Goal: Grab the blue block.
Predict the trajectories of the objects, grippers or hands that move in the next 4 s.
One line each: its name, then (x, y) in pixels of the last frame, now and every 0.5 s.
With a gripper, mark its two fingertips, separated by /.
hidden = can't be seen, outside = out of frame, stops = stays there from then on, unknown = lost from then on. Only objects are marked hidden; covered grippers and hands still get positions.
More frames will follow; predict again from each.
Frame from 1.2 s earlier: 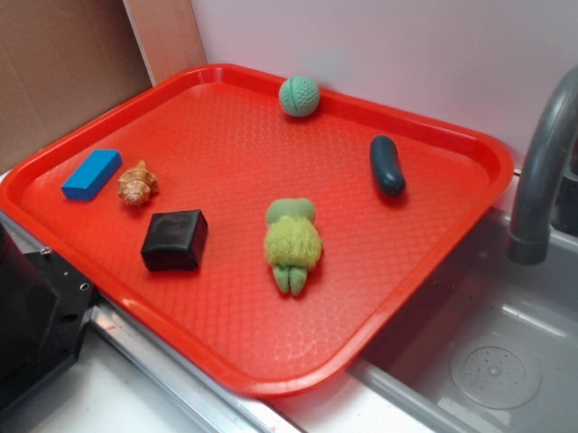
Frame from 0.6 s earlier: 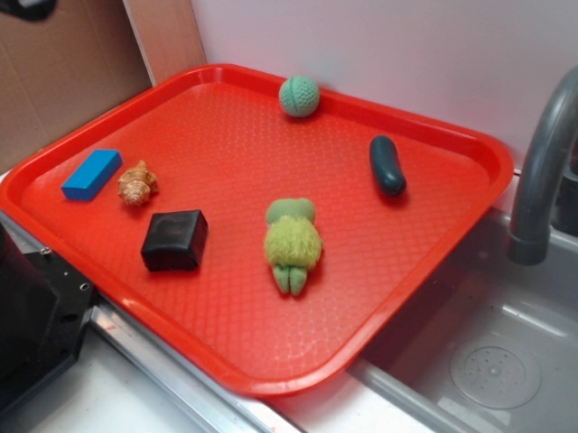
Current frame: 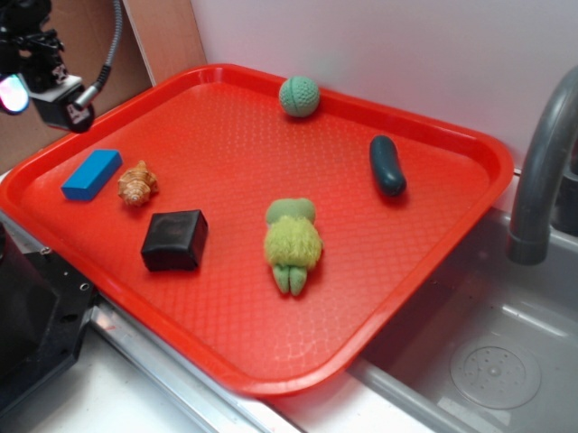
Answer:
blue block: (92, 174) (92, 174) (92, 174) (92, 175) (91, 177) (90, 180) (63, 150) (53, 57) (47, 2)
tan spiral seashell: (137, 184) (137, 184) (137, 184) (142, 184) (158, 187) stops
black robot gripper: (11, 106)/(67, 124) (16, 115)/(71, 129) (23, 134)/(79, 143) (37, 168)/(93, 171) (62, 175)/(112, 181) (76, 170)/(114, 178) (57, 135)/(94, 147) outside outside

